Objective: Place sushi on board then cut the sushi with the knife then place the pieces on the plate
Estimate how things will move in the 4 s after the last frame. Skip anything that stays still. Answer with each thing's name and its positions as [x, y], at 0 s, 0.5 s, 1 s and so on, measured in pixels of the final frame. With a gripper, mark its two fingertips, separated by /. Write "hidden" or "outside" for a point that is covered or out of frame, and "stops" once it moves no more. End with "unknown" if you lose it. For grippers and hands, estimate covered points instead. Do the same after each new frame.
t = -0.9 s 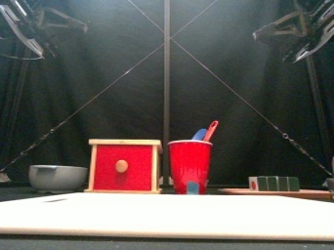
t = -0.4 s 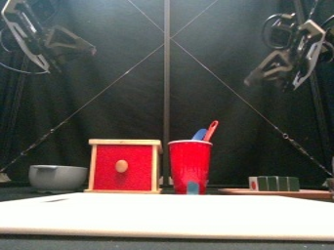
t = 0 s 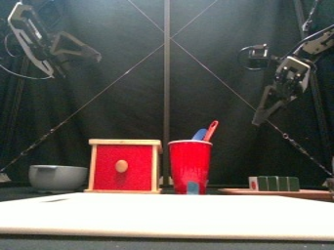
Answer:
green toy sushi roll: [274, 184] [274, 184] [274, 184] [275, 181] [275, 179] [273, 175] [259, 164] [246, 153] [235, 145]
robot's left gripper: [89, 60]/[89, 60] [89, 61]/[89, 60] [90, 63]/[90, 62] [90, 64]/[90, 63] [90, 63]/[90, 63] [89, 67]/[89, 67] [89, 67]/[89, 67] [86, 72]/[86, 72] [86, 73]/[86, 73]
robot's right gripper: [250, 122]/[250, 122] [257, 148]/[253, 149] [270, 176]/[263, 174] [271, 184]/[262, 183] [270, 194]/[262, 191] [268, 175]/[264, 178] [263, 146]/[266, 159] [243, 132]/[258, 151] [203, 136]/[230, 154]

